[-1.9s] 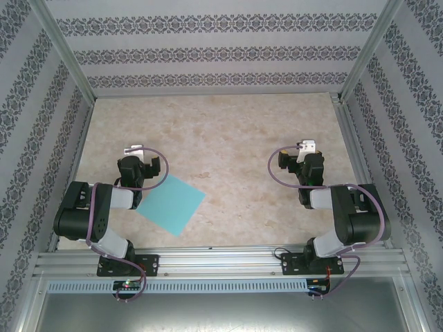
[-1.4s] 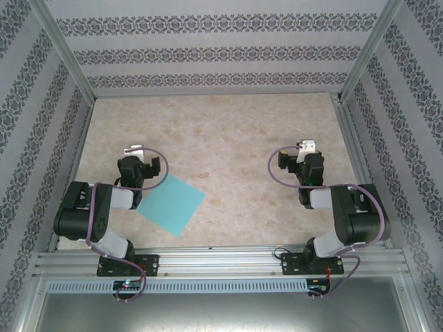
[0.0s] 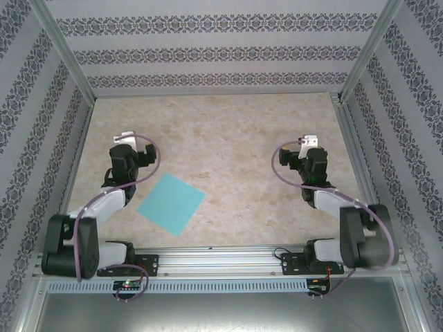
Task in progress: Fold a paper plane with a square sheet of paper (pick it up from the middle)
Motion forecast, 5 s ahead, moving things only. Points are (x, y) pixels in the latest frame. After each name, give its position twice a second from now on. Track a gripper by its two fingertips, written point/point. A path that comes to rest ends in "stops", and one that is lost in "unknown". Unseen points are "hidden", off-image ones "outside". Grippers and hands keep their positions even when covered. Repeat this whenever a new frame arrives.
turquoise paper sheet: (171, 203) (171, 203) (171, 203) (192, 193) (209, 185) (209, 185) (210, 184) (220, 185) (222, 185) stops
robot's left gripper: (124, 147)/(149, 145) (153, 175)/(173, 167) (171, 195)/(193, 188) (198, 176)/(219, 174) (208, 165)/(230, 166) (159, 177)/(183, 175) (150, 179)/(174, 177) (157, 184)/(180, 182) (164, 184)/(187, 183) (169, 181)/(193, 180) (166, 179)/(189, 176)
robot's right gripper: (286, 148)/(310, 148) (269, 143)/(288, 148) (248, 165)/(266, 168) (257, 171)/(277, 177) (253, 178)/(271, 183) (206, 161)/(220, 161) (201, 164)/(215, 166) (222, 164)/(235, 171) (220, 168)/(236, 171) (226, 180)/(242, 182) (226, 176)/(248, 176)

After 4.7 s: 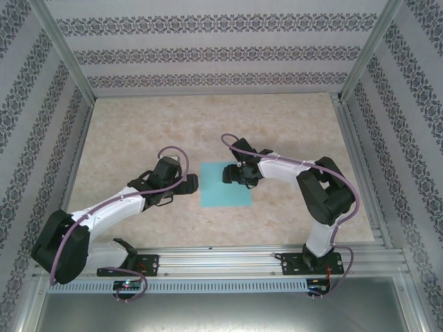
turquoise paper sheet: (226, 184) (226, 184) (226, 184) (226, 184) (226, 184) (226, 184) (226, 184) (226, 183) (226, 183) (223, 180) (214, 175)
robot's left gripper: (170, 182)/(193, 181) (162, 176)/(184, 171) (165, 179)/(186, 174) stops
robot's right gripper: (228, 179)/(244, 181) (221, 173)/(244, 172) (215, 179)/(238, 178) (214, 180)/(237, 179) (214, 182)/(236, 182) (213, 180)/(236, 180) (215, 181)/(237, 181) (215, 180)/(237, 180) (217, 180)/(234, 180) (219, 173)/(228, 173) (209, 158)/(217, 162)

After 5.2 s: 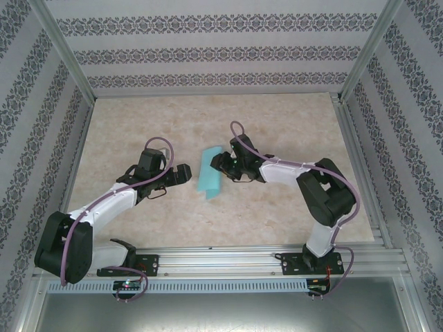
turquoise paper sheet: (210, 172) (215, 177) (218, 180) stops
robot's left gripper: (167, 177)/(188, 172) (175, 179)/(195, 175) (180, 179)/(199, 175) (181, 180)/(199, 176) (181, 180)/(199, 175) (181, 180)/(199, 175) (191, 178)/(196, 177) (200, 178)/(201, 177) (195, 178)/(195, 178) (188, 173)/(189, 173) (189, 174)/(190, 173)
robot's right gripper: (212, 165)/(219, 170) (219, 174)/(229, 179) (223, 175)/(232, 179) stops

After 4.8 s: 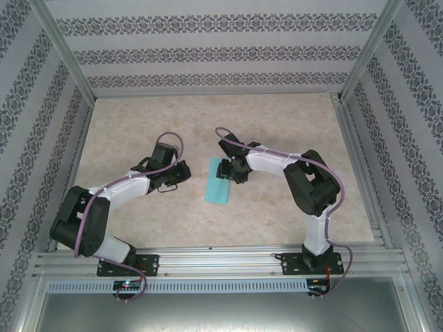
robot's left gripper: (188, 173)/(189, 173) (189, 174)/(190, 174) (190, 177)/(192, 176) (204, 177)/(204, 177) (213, 179)/(214, 179) stops
robot's right gripper: (223, 176)/(235, 179) (222, 176)/(235, 179) (222, 177)/(235, 179) (222, 177)/(235, 179) (222, 177)/(235, 179) (222, 177)/(235, 179) (229, 170)/(242, 174) (222, 172)/(223, 173) (220, 175)/(221, 176) (223, 181)/(225, 182) (221, 180)/(222, 181)

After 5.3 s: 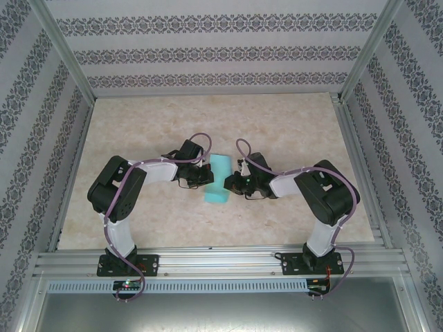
robot's right gripper: (223, 186)/(225, 187) (222, 187)/(223, 187) (222, 193)/(223, 194) (221, 192)/(223, 193) (222, 198)/(223, 199) (222, 202)/(223, 203) (223, 198)/(225, 198) (221, 169)/(223, 170) (225, 175)/(227, 176) (226, 164)/(228, 165) (227, 169)/(229, 169)

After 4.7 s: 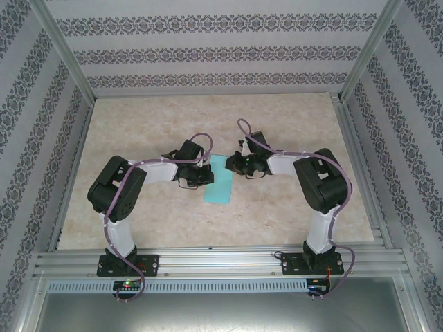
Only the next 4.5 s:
robot's right gripper: (226, 167)/(228, 168) (228, 166)/(229, 167) (228, 163)/(230, 164) (230, 157)/(231, 158) (231, 159)/(232, 161) (230, 155)/(231, 156) (232, 159)/(233, 161) (226, 158)/(228, 160) (228, 164)/(230, 165) (223, 176)/(225, 178)

